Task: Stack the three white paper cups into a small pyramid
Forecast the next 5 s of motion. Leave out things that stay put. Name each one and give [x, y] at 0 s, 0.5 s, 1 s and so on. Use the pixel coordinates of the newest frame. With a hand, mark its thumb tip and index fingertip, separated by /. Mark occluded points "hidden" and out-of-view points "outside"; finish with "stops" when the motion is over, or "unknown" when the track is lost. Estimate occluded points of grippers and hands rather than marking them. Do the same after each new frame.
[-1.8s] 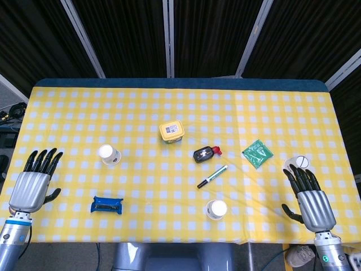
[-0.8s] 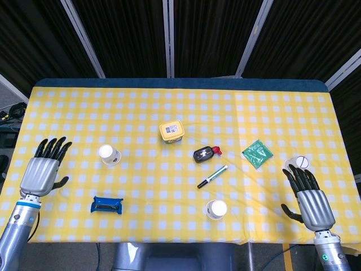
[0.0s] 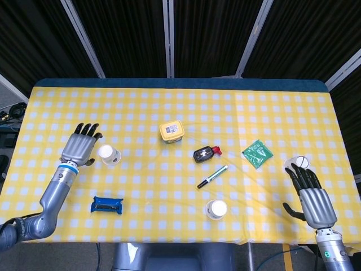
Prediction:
white paper cup: [109, 155] [111, 154] [120, 153] [153, 180] [183, 203] [195, 209] [197, 208] stops
left robot hand: [93, 160]/[102, 136] [102, 160]/[108, 139] [110, 158]/[117, 138] [147, 183]/[156, 166] [179, 205]/[190, 190] [190, 212]/[203, 196] [189, 205]/[206, 186] [133, 191]/[147, 164] [85, 184]/[93, 150] [73, 187]/[79, 152] [75, 186]/[81, 152]
right robot hand: [284, 204]/[285, 168] [285, 203]/[288, 167] [284, 204]/[287, 168] [287, 204]/[290, 167] [290, 204]/[294, 167] [289, 204]/[293, 167] [288, 205]/[292, 168] [284, 204]/[286, 168] [283, 195]/[284, 159] [293, 178]/[295, 147] [303, 173]/[305, 150]

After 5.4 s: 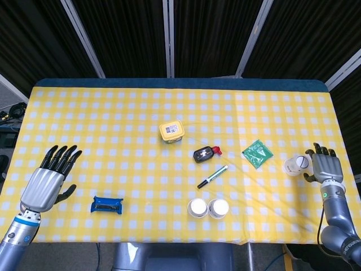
white paper cup with black line: [296, 165] [294, 167] [274, 161] [226, 162] [203, 189] [199, 205] [202, 206] [212, 202] [213, 206] stops
left robot hand: [75, 185]/[82, 151] [74, 185]/[80, 150] [67, 182]/[71, 147] [64, 181]/[67, 145] [65, 181]/[67, 146] [64, 181]/[66, 145] [65, 182]/[67, 146] [66, 182]/[69, 146] [65, 182]/[68, 146] [65, 181]/[68, 145] [63, 181]/[65, 145]
right robot hand: [305, 174]/[306, 152] [301, 173]/[303, 157] [284, 168]/[284, 152] [239, 168]/[234, 151] [217, 193]/[208, 176] [215, 208]/[202, 191] [217, 209]/[205, 193] [225, 205]/[214, 190] [226, 209]/[214, 194] [225, 209]/[212, 190] [234, 200]/[218, 172]

